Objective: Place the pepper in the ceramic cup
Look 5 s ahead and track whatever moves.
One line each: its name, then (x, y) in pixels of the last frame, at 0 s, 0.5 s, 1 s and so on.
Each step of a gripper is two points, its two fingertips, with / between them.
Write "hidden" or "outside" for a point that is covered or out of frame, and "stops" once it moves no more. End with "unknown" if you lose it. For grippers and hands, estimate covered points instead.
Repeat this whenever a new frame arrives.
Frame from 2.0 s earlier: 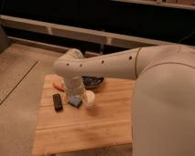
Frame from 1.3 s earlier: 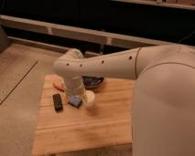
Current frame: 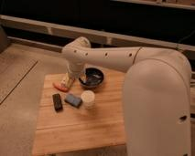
robot's right gripper: (68, 86)/(84, 81) (66, 81)/(81, 74) (61, 86)/(73, 76) (55, 87)/(62, 75) (55, 84)/(59, 73) (56, 87)/(57, 76) (54, 90)/(54, 81) (52, 89)/(51, 79) (53, 91)/(52, 81) (55, 88)/(53, 79) (57, 88)/(54, 78)

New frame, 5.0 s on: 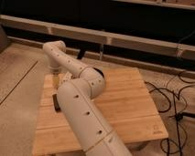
red chili pepper: (61, 88) (61, 88) (60, 89) (59, 91) (58, 91) (53, 80) (46, 70) (46, 70) (50, 84) (54, 90) (64, 92)
black remote control: (58, 103) (58, 103) (58, 103) hidden (69, 123) (69, 123) hidden (69, 123) stops
robot's right gripper: (57, 88)/(54, 78) (59, 92)/(56, 83) (60, 95)/(57, 88) (59, 94)/(58, 91) (58, 93)/(58, 92) (52, 82)/(52, 81) (45, 72)/(44, 71) (45, 74)/(45, 73) (48, 88)/(48, 86) (52, 92)/(52, 91) (62, 95)/(62, 94)

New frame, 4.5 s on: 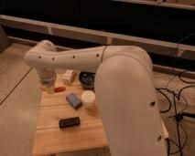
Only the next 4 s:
red chili pepper: (54, 90) (64, 92) (74, 94) (76, 94) (78, 93) (81, 90) (76, 89) (76, 90) (76, 92)
robot's right gripper: (52, 92)/(52, 91) (62, 95)/(62, 94) (71, 96)/(72, 94) (74, 95)/(74, 94) (77, 95)/(78, 93) (78, 89)/(78, 88) (71, 88)/(72, 87) (75, 90)/(76, 89) (75, 95)/(77, 89)

